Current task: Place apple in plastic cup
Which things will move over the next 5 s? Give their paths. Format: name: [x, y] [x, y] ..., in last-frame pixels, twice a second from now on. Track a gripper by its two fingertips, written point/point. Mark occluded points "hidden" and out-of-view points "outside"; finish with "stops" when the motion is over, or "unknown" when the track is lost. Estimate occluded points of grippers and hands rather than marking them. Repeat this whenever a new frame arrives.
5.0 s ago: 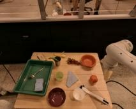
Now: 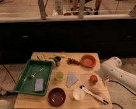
red apple: [93, 79] [94, 79] [94, 80] [94, 80] [94, 80] [94, 81] [94, 81] [94, 81] stops
robot's right gripper: [105, 86]/[95, 73] [104, 86]/[94, 75] [104, 86]/[93, 75] [104, 86]/[92, 76] [104, 86]/[92, 76] [104, 87]/[92, 77] [104, 87]/[91, 78] [105, 87]/[91, 78] [105, 87]/[91, 79] [106, 87]/[92, 80] [106, 87]/[92, 80]

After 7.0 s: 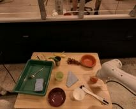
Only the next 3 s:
robot's right gripper: [105, 84]/[91, 78] [103, 83]/[90, 77] [102, 82]/[88, 77] [98, 82]/[91, 79] [94, 82]/[94, 81] [94, 82]/[93, 82] [93, 81]/[91, 80]

